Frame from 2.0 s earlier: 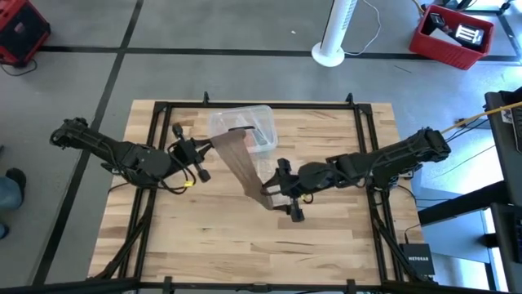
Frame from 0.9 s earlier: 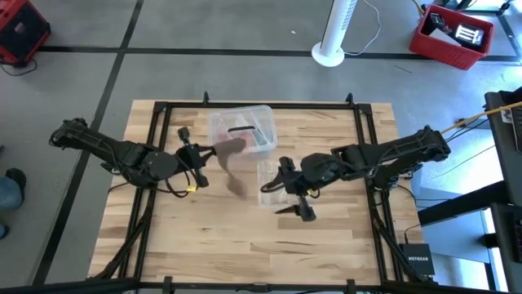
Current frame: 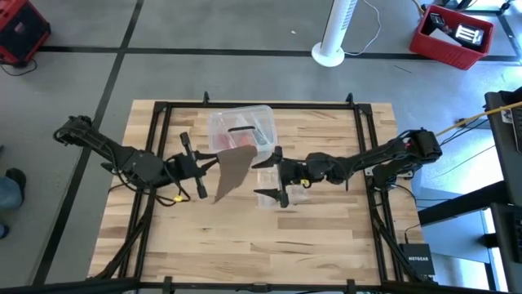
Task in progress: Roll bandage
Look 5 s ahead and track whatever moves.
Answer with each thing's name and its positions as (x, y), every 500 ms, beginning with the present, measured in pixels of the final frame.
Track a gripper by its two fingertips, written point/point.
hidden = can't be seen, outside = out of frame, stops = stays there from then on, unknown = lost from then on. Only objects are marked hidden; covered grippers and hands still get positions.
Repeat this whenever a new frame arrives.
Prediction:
brown elastic bandage: (234, 167) (235, 169) (241, 173) (243, 174) (241, 169) stops
robot's left gripper: (224, 155)/(224, 155) (225, 160)/(225, 160) (224, 157)/(224, 157) (225, 158)/(225, 158) (227, 155)/(227, 155) (227, 157)/(227, 157) (226, 156)/(226, 156) (225, 159)/(225, 159) (226, 157)/(226, 157) (226, 155)/(226, 155) (227, 166)/(227, 166)
robot's right gripper: (253, 190)/(251, 167) (246, 182)/(245, 168) (253, 178)/(253, 178) (254, 183)/(254, 183) (250, 190)/(249, 181) (265, 182)/(266, 162) (260, 194)/(258, 174) (263, 190)/(261, 170) (252, 190)/(249, 173) (249, 183)/(249, 182) (251, 174)/(251, 173)

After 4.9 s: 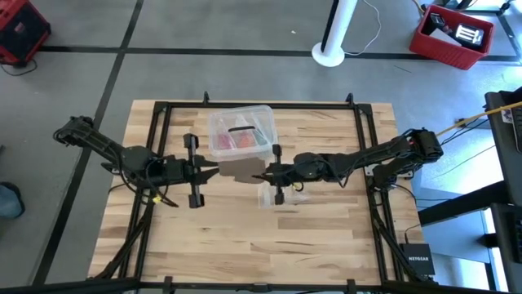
robot's left gripper: (227, 167)/(227, 167) (227, 162)/(227, 162) (227, 162)/(227, 162) (227, 162)/(227, 162) (228, 158)/(228, 158) (228, 158)/(228, 158) (228, 158)/(228, 158) (228, 158)/(228, 158) (228, 158)/(228, 158) (228, 158)/(228, 158) (226, 146)/(226, 146)
robot's right gripper: (251, 175)/(251, 174) (252, 180)/(252, 170) (264, 183)/(263, 169) (279, 187)/(278, 171) (268, 177)/(268, 159) (267, 172)/(268, 153) (273, 189)/(271, 172) (262, 191)/(261, 175) (257, 188)/(257, 176) (254, 191)/(253, 184) (254, 211)/(254, 210)

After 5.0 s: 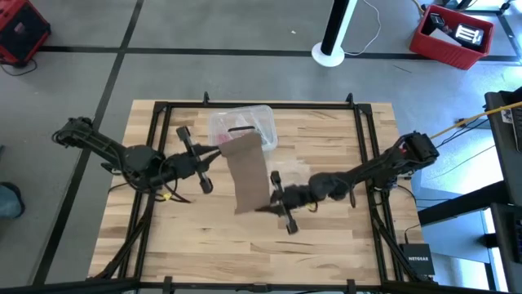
brown elastic bandage: (247, 171) (241, 158) (238, 161) (235, 163) (232, 166) (234, 170) (233, 170) (231, 172) (234, 180) (239, 191) (243, 193)
robot's left gripper: (226, 146)/(226, 146) (215, 125)/(215, 125) (214, 148)/(214, 148) (213, 157)/(213, 157) (217, 155)/(217, 155) (218, 157)/(218, 157) (218, 157)/(218, 157) (218, 160)/(218, 160) (221, 186)/(221, 186) (228, 216)/(228, 216) (231, 202)/(231, 202)
robot's right gripper: (254, 211)/(254, 210) (254, 221)/(254, 221) (251, 201)/(250, 201) (248, 188)/(248, 180) (251, 193)/(250, 174) (253, 193)/(252, 177) (249, 192)/(248, 181) (245, 183)/(245, 181) (247, 163)/(247, 162) (253, 137)/(253, 137) (252, 159)/(252, 159)

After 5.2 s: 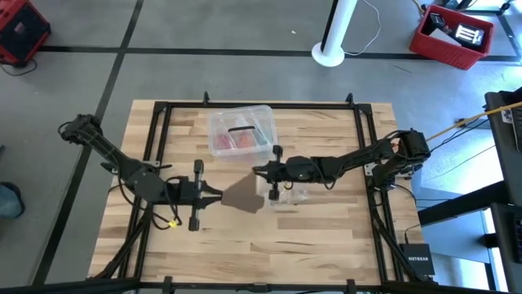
brown elastic bandage: (244, 194) (243, 199) (244, 193) (245, 188) (247, 182) (249, 177) (251, 173) (251, 172) (250, 176) stops
robot's left gripper: (230, 196)/(230, 196) (231, 182)/(231, 182) (235, 172)/(235, 172) (235, 170)/(235, 170) (235, 172)/(235, 172) (233, 205)/(233, 205) (233, 196)/(233, 196) (233, 167)/(233, 167) (235, 155)/(235, 155) (238, 158)/(238, 158) (236, 160)/(236, 160)
robot's right gripper: (252, 171)/(253, 170) (269, 190)/(267, 174) (260, 192)/(258, 178) (252, 193)/(251, 178) (247, 188)/(247, 186) (249, 159)/(249, 159) (258, 144)/(259, 144) (262, 181)/(262, 181) (258, 208)/(258, 208) (254, 206)/(253, 193) (254, 202)/(252, 183)

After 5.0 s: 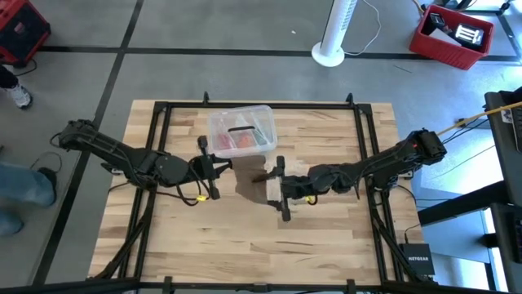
brown elastic bandage: (250, 178) (250, 177) (249, 174) (246, 167) (246, 169) (247, 176) (247, 173) (250, 180) (247, 176) stops
robot's left gripper: (236, 160)/(236, 160) (235, 156)/(235, 156) (235, 159)/(235, 159) (236, 157)/(236, 157) (236, 164)/(236, 164) (236, 164)/(236, 164) (236, 162)/(236, 162) (236, 183)/(236, 183) (237, 167)/(237, 167) (237, 167)/(237, 167) (236, 192)/(236, 192)
robot's right gripper: (254, 202)/(252, 183) (254, 207)/(251, 189) (261, 199)/(257, 183) (265, 199)/(263, 184) (270, 189)/(270, 171) (256, 192)/(255, 175) (252, 184)/(252, 183) (254, 162)/(254, 162) (252, 185)/(252, 174) (251, 189)/(251, 181) (254, 162)/(254, 161)

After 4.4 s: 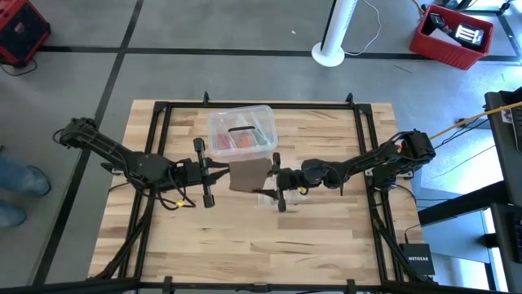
robot's left gripper: (237, 167)/(237, 167) (236, 189)/(236, 189) (233, 192)/(233, 192) (232, 165)/(232, 165) (233, 157)/(233, 157) (240, 160)/(240, 160) (240, 166)/(240, 166) (240, 166)/(240, 166) (238, 166)/(238, 166) stops
robot's right gripper: (252, 191)/(251, 180) (253, 167)/(253, 167) (260, 151)/(260, 150) (261, 186)/(261, 185) (261, 206)/(261, 205) (256, 201)/(256, 201) (256, 195)/(256, 193) (258, 196)/(258, 184) (264, 192)/(264, 178) (268, 183)/(268, 167) (260, 188)/(258, 173)

